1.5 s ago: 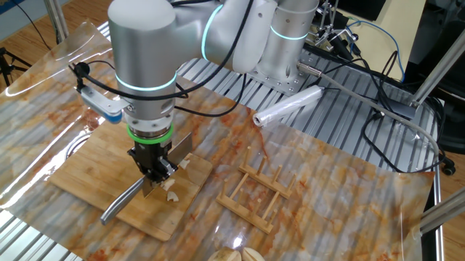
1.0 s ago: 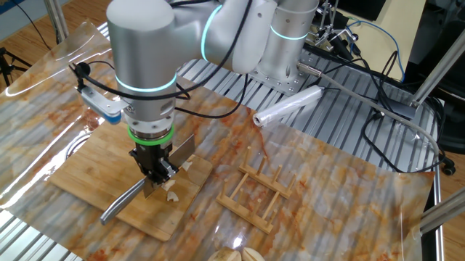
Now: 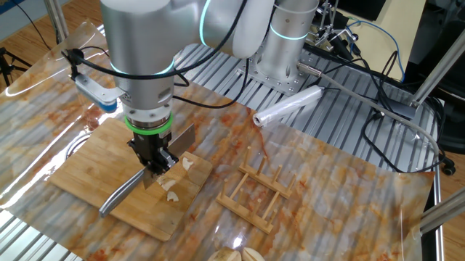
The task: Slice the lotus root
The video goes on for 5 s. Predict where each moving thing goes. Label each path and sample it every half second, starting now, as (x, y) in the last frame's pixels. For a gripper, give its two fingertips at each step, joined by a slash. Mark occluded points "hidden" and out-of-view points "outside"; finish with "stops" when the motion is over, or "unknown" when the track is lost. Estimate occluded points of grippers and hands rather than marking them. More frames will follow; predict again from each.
steel cleaver: (154, 165) (152, 165) (150, 164) (152, 170) (153, 175) (153, 175) (153, 172) (150, 166) (149, 166) (148, 167) (150, 171)
gripper: (155, 177)/(154, 177) (151, 175)/(151, 174) (151, 176)/(150, 175) (153, 183)/(153, 183) (153, 186)/(153, 185) (154, 186)/(153, 186) (153, 181)/(152, 181) (150, 177)/(149, 176) (147, 177)/(147, 176) (149, 178)/(148, 178) (150, 184)/(150, 184)

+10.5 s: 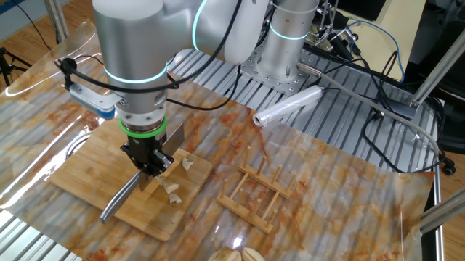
steel cleaver: (149, 167) (150, 169) (151, 171) (149, 170) (148, 169) (148, 171) (147, 175) (148, 175) (148, 174) (146, 173) (141, 174)
gripper: (150, 179)/(150, 179) (151, 183)/(151, 183) (151, 183)/(151, 182) (150, 182)/(149, 182) (149, 180)/(148, 180) (148, 182)/(148, 181) (149, 186)/(148, 186) (150, 186)/(150, 186) (150, 185)/(149, 184) (143, 185)/(142, 185) (141, 184)/(140, 184)

